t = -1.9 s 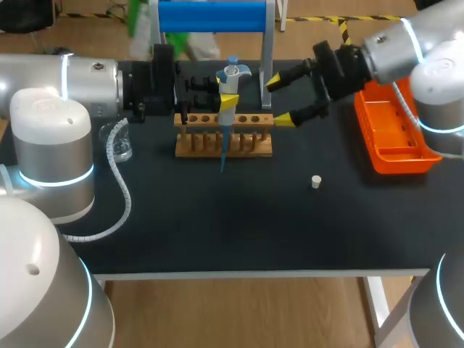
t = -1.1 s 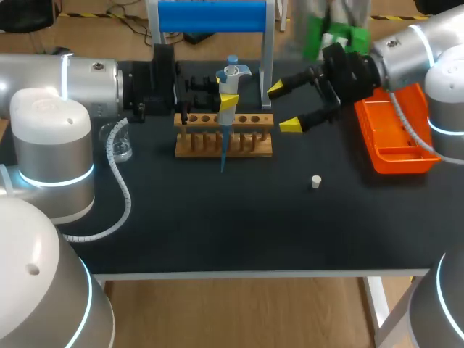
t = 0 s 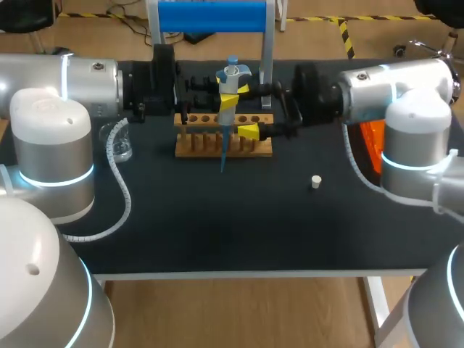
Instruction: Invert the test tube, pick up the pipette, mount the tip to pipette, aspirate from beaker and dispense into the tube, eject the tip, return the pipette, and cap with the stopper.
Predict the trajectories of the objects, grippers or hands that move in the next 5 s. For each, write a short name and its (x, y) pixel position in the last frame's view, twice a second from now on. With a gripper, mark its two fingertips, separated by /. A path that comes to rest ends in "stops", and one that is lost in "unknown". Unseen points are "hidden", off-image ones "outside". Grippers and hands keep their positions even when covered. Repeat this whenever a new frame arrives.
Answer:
white and blue pipette: (228, 102) (228, 102) (228, 102) (230, 101) (239, 98) (270, 86) (326, 66) (387, 57) (428, 54) (440, 58) (440, 62)
translucent blue pipette tip: (223, 162) (223, 162) (224, 162) (227, 162) (240, 165) (266, 155) (317, 134) (368, 124) (403, 120) (413, 122) (413, 125)
robot's left gripper: (236, 87)/(238, 96) (236, 87)/(238, 96) (236, 87)/(238, 96) (236, 86)/(238, 95) (235, 82)/(240, 101) (233, 76)/(241, 108) stops
robot's right gripper: (235, 130)/(228, 99) (219, 125)/(214, 95) (214, 118)/(211, 98) (215, 113)/(214, 105) (223, 113)/(222, 106) (253, 103)/(250, 95) (310, 83)/(306, 76) (370, 71)/(367, 63) (419, 66)/(415, 58) (433, 68)/(429, 61) (432, 78)/(427, 71)

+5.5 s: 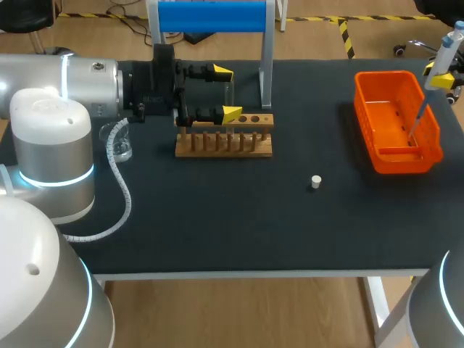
robot's left gripper: (233, 76)/(241, 108) (233, 76)/(241, 108) (240, 67)/(249, 98) (304, 20)/(317, 47) (360, 21)/(370, 37) (375, 30)/(375, 30) (406, 17)/(406, 17) (440, 19)/(440, 19) (455, 26)/(455, 26) (451, 35)/(451, 35) (451, 38)/(451, 38)

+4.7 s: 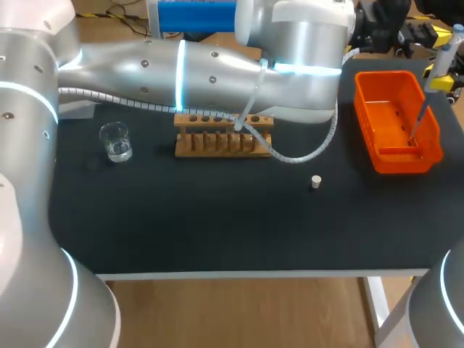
translucent blue pipette tip: (414, 130) (414, 133) (414, 147) (415, 156) stops
robot's left gripper: (451, 37)/(451, 37) (450, 39)/(450, 39) (447, 44)/(447, 44) (446, 32)/(446, 32) (434, 15)/(444, 33) (388, 23)/(402, 55) (337, 54)/(351, 85) (298, 80)/(311, 111) (275, 81)/(286, 111) (271, 81)/(282, 111) (270, 82)/(282, 112)

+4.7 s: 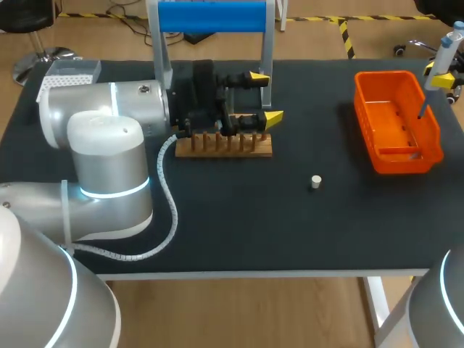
white and blue pipette: (440, 67) (440, 67) (426, 79) (371, 92) (335, 100) (306, 108) (281, 114) (273, 111) (270, 110) stops
robot's left gripper: (270, 81)/(282, 112) (270, 82)/(282, 112) (270, 82)/(282, 112) (270, 82)/(282, 112) (270, 81)/(282, 112) (270, 81)/(282, 112) (270, 81)/(282, 112) (270, 82)/(282, 112) (270, 82)/(282, 112) (274, 92)/(278, 102) (274, 92)/(277, 101)
robot's right gripper: (429, 80)/(423, 73) (429, 80)/(423, 73) (419, 90)/(413, 83) (360, 109)/(354, 100) (314, 122)/(310, 114) (283, 130)/(280, 122) (267, 129)/(265, 121) (258, 126)/(256, 118) (255, 123)/(254, 115) (255, 123)/(253, 115) (266, 130)/(260, 106)

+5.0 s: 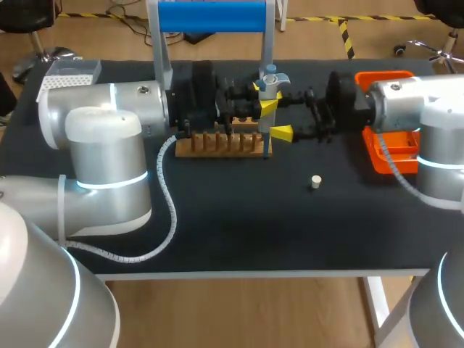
white and blue pipette: (268, 108) (268, 108) (268, 108) (268, 108) (268, 108) (268, 108) (258, 107) (204, 99) (145, 75) (129, 48) (144, 30)
robot's left gripper: (274, 92)/(277, 101) (274, 92)/(277, 101) (274, 92)/(277, 101) (274, 92)/(277, 101) (274, 92)/(277, 101) (274, 92)/(277, 101) (269, 90)/(273, 99) (204, 84)/(210, 90) (141, 59)/(149, 64) (128, 31)/(136, 35) (143, 15)/(151, 18)
robot's right gripper: (266, 130)/(260, 106) (317, 103)/(309, 75) (299, 54)/(298, 32) (268, 36)/(273, 15) (250, 28)/(257, 9) stops

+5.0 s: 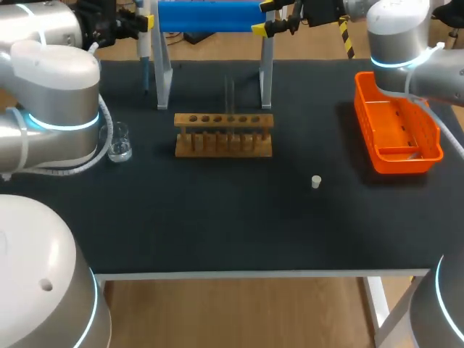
white and blue pipette: (144, 30) (145, 30) (146, 31) (154, 32) (158, 24) hidden hidden hidden hidden hidden hidden
robot's left gripper: (143, 15)/(151, 18) (145, 14)/(153, 17) (143, 17)/(151, 19) (152, 20)/(161, 21) (153, 15)/(162, 16) (154, 7)/(163, 8) (160, 5)/(169, 6) (164, 9)/(173, 10) (166, 14)/(175, 15) (166, 23)/(187, 25) (162, 10)/(195, 15)

